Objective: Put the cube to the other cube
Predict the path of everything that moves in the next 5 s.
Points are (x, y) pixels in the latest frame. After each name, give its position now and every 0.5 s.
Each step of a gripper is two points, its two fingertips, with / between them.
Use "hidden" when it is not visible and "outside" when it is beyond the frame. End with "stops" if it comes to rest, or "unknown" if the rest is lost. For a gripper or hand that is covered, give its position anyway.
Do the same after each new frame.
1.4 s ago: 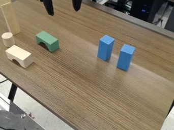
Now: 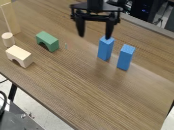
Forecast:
blue rectangular block: (126, 57) (126, 57) (126, 57) (126, 57) (126, 57) (126, 57) (126, 57) (126, 57) (125, 56) (123, 55) (122, 55)
black robot gripper: (82, 37)/(107, 39) (104, 42)/(130, 49) (124, 45)/(149, 54) (137, 45)/(161, 54) (142, 47)/(165, 57) (138, 58)/(161, 69) (136, 62)/(158, 73) (133, 65)/(155, 76) (132, 65)/(153, 76) (130, 65)/(152, 76) (129, 66)/(150, 77)

